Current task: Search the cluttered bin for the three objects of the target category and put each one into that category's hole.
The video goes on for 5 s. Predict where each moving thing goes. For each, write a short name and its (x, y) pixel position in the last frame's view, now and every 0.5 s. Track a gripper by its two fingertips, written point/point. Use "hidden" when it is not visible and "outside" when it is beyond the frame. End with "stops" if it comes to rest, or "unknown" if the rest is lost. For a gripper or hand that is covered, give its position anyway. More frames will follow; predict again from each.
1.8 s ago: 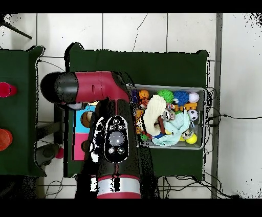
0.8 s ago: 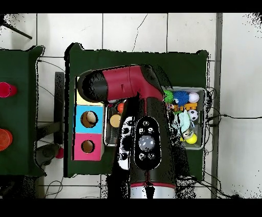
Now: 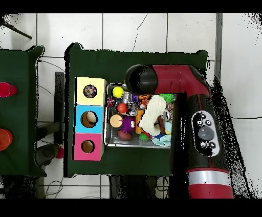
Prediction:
gripper: (150, 73)/(150, 73) (165, 74)/(165, 74) (160, 76)/(169, 75) (157, 78)/(166, 77) (157, 84)/(166, 83) (160, 86)/(168, 85) (161, 85)/(170, 83) (167, 87)/(176, 85) (177, 91)/(186, 90) (176, 95)/(185, 93) (171, 96)/(179, 95)

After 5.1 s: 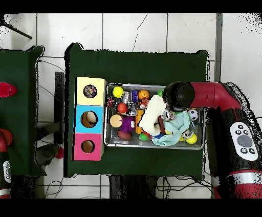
gripper: (170, 96)/(178, 95) (166, 96)/(174, 94) (166, 99)/(173, 97) (165, 101)/(173, 100) (167, 101)/(175, 100) (172, 103)/(180, 101) (171, 104)/(179, 102) (168, 107)/(176, 105) (167, 108)/(175, 106) (167, 108)/(175, 106) (170, 99)/(178, 97)

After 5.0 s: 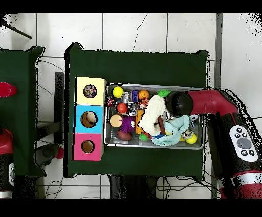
gripper: (170, 99)/(178, 97) (168, 96)/(176, 94) (166, 99)/(174, 97) (166, 100)/(174, 98) (167, 100)/(174, 98) (171, 99)/(179, 98) (168, 101)/(176, 99) (166, 103)/(174, 102) (169, 107)/(177, 105) (171, 110)/(179, 109) (171, 110)/(179, 108)

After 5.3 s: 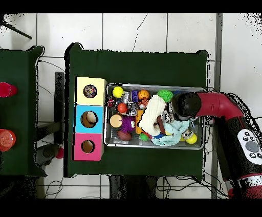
green spiky ball: (165, 96) (165, 96) (164, 96) (164, 96) (165, 96) (165, 96) (164, 96) (163, 95) hidden (156, 88) (154, 77)
gripper: (170, 108)/(178, 106) (168, 104)/(176, 103) (161, 104)/(169, 103) (160, 104)/(167, 103) (165, 103)/(172, 101) (165, 103)/(172, 101) (163, 103)/(168, 101) (165, 103)/(165, 103) (165, 107)/(165, 107) (160, 104)/(160, 104) (151, 92)/(157, 92)

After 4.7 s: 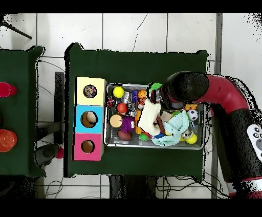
green spiky ball: (156, 88) (154, 69) (155, 45) (154, 36) (158, 36) stops
gripper: (155, 98)/(156, 98) (148, 92)/(156, 92) (143, 94)/(151, 93) (147, 94)/(155, 92) (154, 88)/(162, 86) (157, 87)/(165, 85) (157, 88)/(165, 86) (162, 92)/(169, 90) (167, 90)/(175, 87) (167, 86)/(175, 84) (162, 89)/(169, 86)

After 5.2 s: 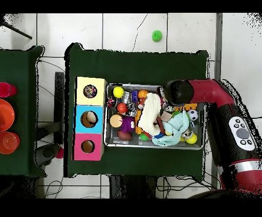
small patterned candy packet: (164, 97) (164, 97) hidden hidden hidden hidden hidden (143, 86) (119, 87) (93, 90) hidden
gripper: (161, 89)/(169, 87) (161, 92)/(168, 89) (162, 94)/(170, 92) (162, 98)/(169, 96) (160, 100)/(163, 99) (163, 98)/(163, 98) (162, 93)/(162, 93) (152, 85)/(152, 85) (128, 84)/(128, 84) (111, 88)/(111, 88) (97, 93)/(97, 93)

